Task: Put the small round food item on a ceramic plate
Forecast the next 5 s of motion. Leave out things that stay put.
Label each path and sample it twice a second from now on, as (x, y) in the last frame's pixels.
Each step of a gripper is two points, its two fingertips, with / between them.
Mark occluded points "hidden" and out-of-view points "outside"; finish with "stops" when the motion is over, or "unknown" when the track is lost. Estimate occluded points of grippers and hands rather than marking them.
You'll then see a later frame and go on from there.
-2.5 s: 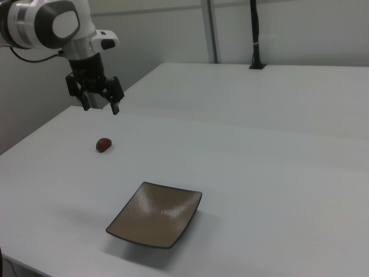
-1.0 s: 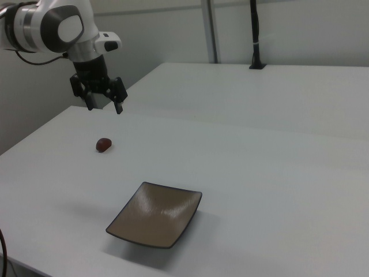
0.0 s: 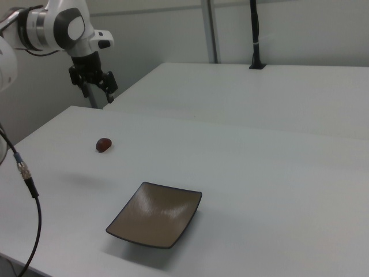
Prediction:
small reddish-brown food item: (104, 145) (104, 145) (104, 145) (104, 145) (104, 145) (104, 145) (104, 145) (103, 143) (102, 136) (101, 128) (98, 119)
gripper: (111, 102)/(89, 97) (109, 112)/(90, 108) (108, 122)/(90, 118) (111, 131)/(94, 127) (113, 137)/(96, 134) (112, 141)/(95, 138) (112, 141)/(96, 139) (111, 143)/(101, 142) (106, 145)/(103, 145) (105, 137)/(103, 137) (103, 117)/(101, 117)

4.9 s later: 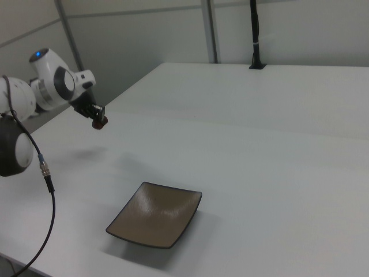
small reddish-brown food item: (100, 122) (93, 109) (92, 106) (105, 122) (117, 139) (131, 164) (146, 190) (159, 214) (159, 222) stops
gripper: (104, 123)/(102, 122) (98, 105)/(95, 105) (92, 103)/(89, 102) (99, 119)/(95, 119) (120, 141)/(116, 140) (143, 184)/(138, 182) (159, 204)/(154, 202) (165, 217)/(160, 216) (169, 222)/(156, 218) (163, 191)/(140, 182) (153, 117)/(128, 111)

